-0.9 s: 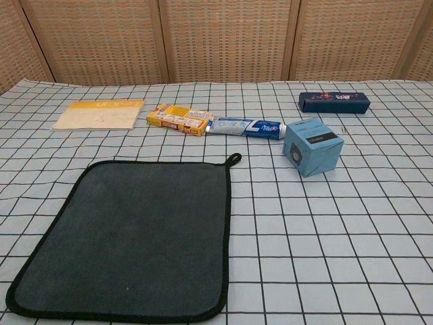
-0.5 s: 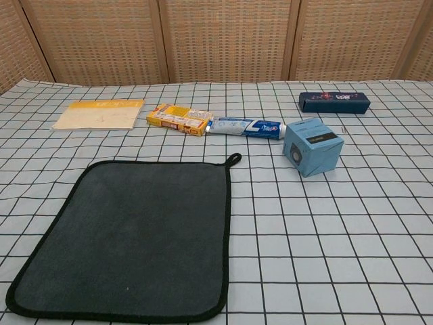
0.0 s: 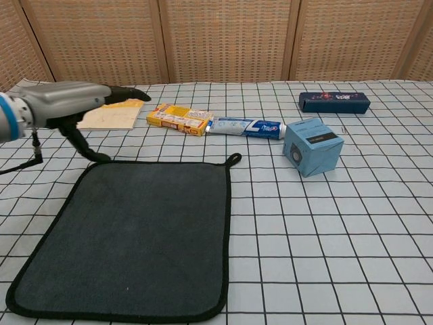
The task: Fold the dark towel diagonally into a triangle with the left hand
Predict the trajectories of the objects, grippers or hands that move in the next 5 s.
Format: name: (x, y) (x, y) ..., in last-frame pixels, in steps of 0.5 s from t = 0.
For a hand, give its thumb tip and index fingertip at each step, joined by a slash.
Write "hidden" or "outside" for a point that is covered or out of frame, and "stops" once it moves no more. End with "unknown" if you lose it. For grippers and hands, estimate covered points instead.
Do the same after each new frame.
dark gray and yellow towel: (134, 240) (134, 240) (134, 240) (134, 240) (134, 240) (134, 240) (133, 239) (131, 242) (122, 248) (115, 252) (108, 255)
left robot hand: (109, 159)/(150, 100) (193, 163)/(218, 138) (222, 172)/(242, 152) (222, 173)/(239, 158) (223, 174)/(235, 162) (220, 172)/(225, 166) (214, 168)/(217, 162) (179, 180)/(181, 172) (118, 221)/(122, 211) (83, 253)/(89, 241) (45, 280)/(55, 267)

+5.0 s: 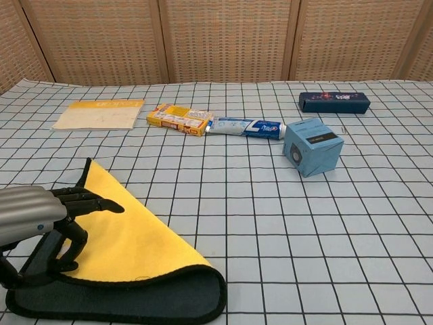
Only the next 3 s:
dark gray and yellow towel: (108, 255) (104, 257) (100, 258) (97, 258) stops
left robot hand: (45, 280)/(55, 267) (20, 300)/(34, 288) (8, 300)/(19, 290) (1, 300)/(9, 292) (0, 295)/(35, 265) (0, 251)/(33, 200) outside

